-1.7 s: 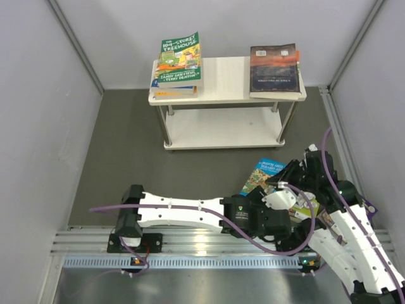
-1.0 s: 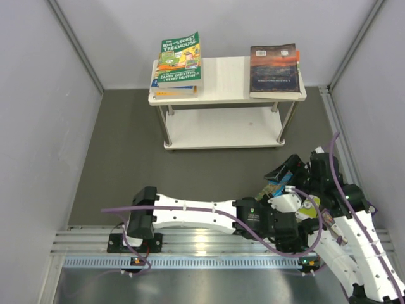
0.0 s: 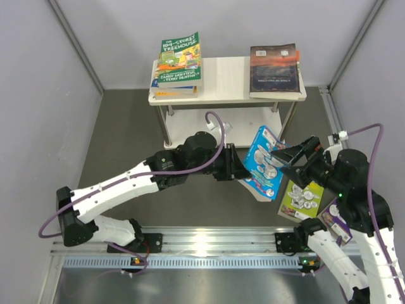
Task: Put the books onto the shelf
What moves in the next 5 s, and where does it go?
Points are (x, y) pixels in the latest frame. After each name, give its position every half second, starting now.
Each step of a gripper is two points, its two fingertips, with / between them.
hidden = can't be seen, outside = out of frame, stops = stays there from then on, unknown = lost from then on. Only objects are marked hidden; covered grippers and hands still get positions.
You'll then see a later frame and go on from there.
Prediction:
blue paperback book: (263, 163) (260, 135) (259, 131) (258, 130) (258, 128) (261, 145) (265, 115) (270, 81) (276, 73) (283, 65) (285, 63)
robot's left gripper: (247, 175)/(251, 175) (244, 146)/(246, 144) (242, 147)/(242, 143) (242, 145)/(242, 141) (243, 145)/(243, 142) (226, 175)/(225, 163) (203, 181)/(200, 165) (203, 174)/(203, 159) (193, 172)/(192, 159) stops
robot's right gripper: (272, 151)/(281, 167) (271, 152)/(280, 167) (269, 146)/(276, 162) (270, 145)/(273, 154) (268, 144)/(268, 147) (269, 156)/(270, 159) (287, 154)/(288, 156) (272, 84)/(274, 85) (285, 67)/(287, 69) (290, 70)/(293, 76) (290, 64)/(300, 80)

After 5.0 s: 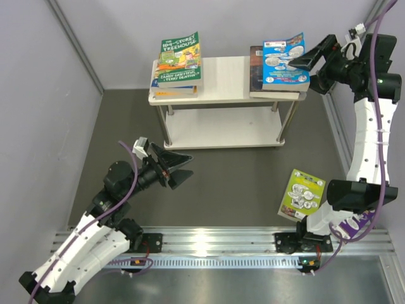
blue paperback book: (285, 63) (285, 63) (285, 63) (285, 63) (280, 63) (276, 62) stops
lime green paperback book: (302, 196) (302, 196) (302, 196) (302, 196) (302, 196) (302, 196) (302, 196) (300, 196) (281, 190) (260, 183) (260, 185)
robot's left gripper: (192, 171)/(193, 156) (196, 171)/(198, 156) (193, 165)/(194, 151) (191, 159)/(191, 144) (191, 154)/(190, 139) (191, 147)/(195, 133) (201, 167)/(214, 160) (196, 176)/(210, 170) (193, 178)/(208, 173) (206, 184)/(225, 183) (227, 171)/(246, 173)
robot's right gripper: (290, 64)/(300, 80) (301, 66)/(315, 83) (322, 68)/(322, 68) (308, 65)/(308, 65) (299, 64)/(299, 64) (316, 75)/(327, 91) (303, 162)/(317, 183) (310, 183)/(321, 202) (280, 178)/(291, 194) (261, 185)/(275, 199) (262, 189)/(275, 205)

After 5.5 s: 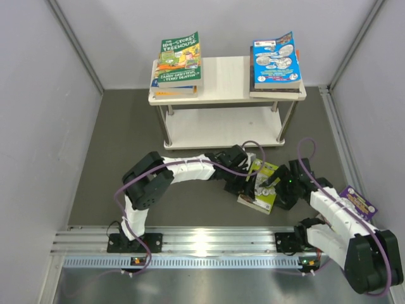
lime green paperback book: (261, 186) (260, 185) (258, 184) (258, 181) (263, 174) (267, 180) (267, 178) hidden hidden hidden (216, 174)
robot's left gripper: (242, 197)/(255, 200) (251, 202)/(254, 202) (249, 198)/(251, 197) (246, 200)/(254, 190) (237, 162)/(255, 164) (241, 188)/(260, 209) (260, 197)/(266, 204) (255, 192)/(267, 206) (255, 192)/(260, 196) (235, 192)/(240, 195) (205, 184)/(208, 182)
robot's right gripper: (261, 187)/(274, 203) (263, 188)/(276, 204) (263, 185)/(274, 201) (265, 178)/(267, 182) (271, 167)/(274, 170) (269, 175)/(271, 178) (267, 177)/(270, 181) (267, 175)/(269, 179) (263, 174)/(265, 178) (260, 162)/(269, 179) (263, 147)/(272, 164)

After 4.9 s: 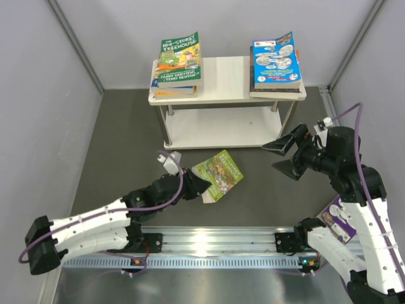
lime green paperback book: (217, 176) (206, 157) (195, 137) (188, 128) (186, 123) (189, 124) (193, 125) stops
purple paperback book: (347, 213) (347, 213) (347, 213) (347, 213) (347, 213) (347, 213) (347, 213) (347, 213) (347, 213) (346, 213) (310, 187)
robot's left gripper: (206, 184)/(210, 183) (191, 164)/(192, 162) (189, 152)/(190, 150) (194, 143)/(194, 140) (188, 139)/(186, 136) (191, 149)/(186, 136) (182, 144)/(178, 128) (180, 167)/(184, 151) (179, 174)/(186, 159) (172, 175)/(180, 161) (168, 177)/(178, 162)
robot's right gripper: (264, 146)/(273, 163) (260, 154)/(269, 169) (259, 161)/(269, 175) (258, 161)/(269, 175) (258, 159)/(269, 173) (259, 161)/(269, 175) (289, 159)/(307, 177) (326, 178)/(342, 198) (332, 192)/(349, 210) (338, 206)/(338, 206) (308, 176)/(309, 176)

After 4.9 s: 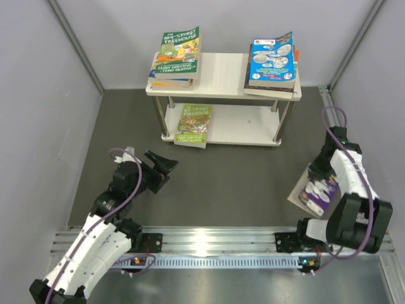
purple paperback book: (316, 189) (269, 169) (256, 187) (249, 196) (244, 202) (240, 206) (240, 207) (242, 202) (238, 192) (230, 181) (228, 166)
robot's left gripper: (169, 177)/(178, 162) (168, 177)/(180, 163) (169, 174)/(183, 162) (189, 181)/(205, 173) (217, 192)/(234, 188) (222, 197)/(239, 194) (225, 207)/(240, 202) (220, 197)/(234, 190) (218, 190)/(229, 183) (224, 182)/(226, 180) (220, 165)/(222, 163)
robot's right gripper: (311, 179)/(312, 179) (280, 167)/(280, 167) (261, 194)/(261, 194) (271, 204)/(271, 204) (265, 206)/(285, 217) (256, 204)/(271, 219) (239, 200)/(249, 210) (249, 203)/(252, 205) (236, 184)/(238, 187) (230, 176)/(235, 186) (234, 177)/(237, 191)

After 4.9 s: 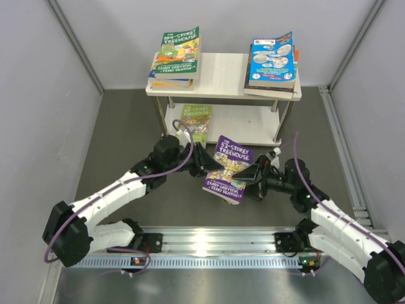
purple paperback book: (228, 170) (226, 157) (224, 158) (223, 159) (219, 163) (212, 161) (201, 145) (194, 132) (189, 126) stops
robot's left gripper: (221, 169)/(223, 167) (220, 156)/(221, 154) (216, 156)/(216, 153) (215, 160)/(216, 157) (207, 170)/(210, 168) (182, 173)/(200, 166) (152, 180)/(171, 172) (144, 187)/(165, 179) (138, 188)/(160, 181) (138, 187)/(160, 180) (142, 185)/(164, 178)
robot's right gripper: (233, 177)/(237, 190) (239, 164)/(234, 178) (231, 161)/(225, 176) (231, 171)/(230, 173) (228, 180)/(229, 182) (223, 171)/(225, 173) (208, 151)/(211, 153) (197, 140)/(199, 142) (192, 132)/(195, 134) (195, 127)/(209, 138) (209, 135)/(210, 136)

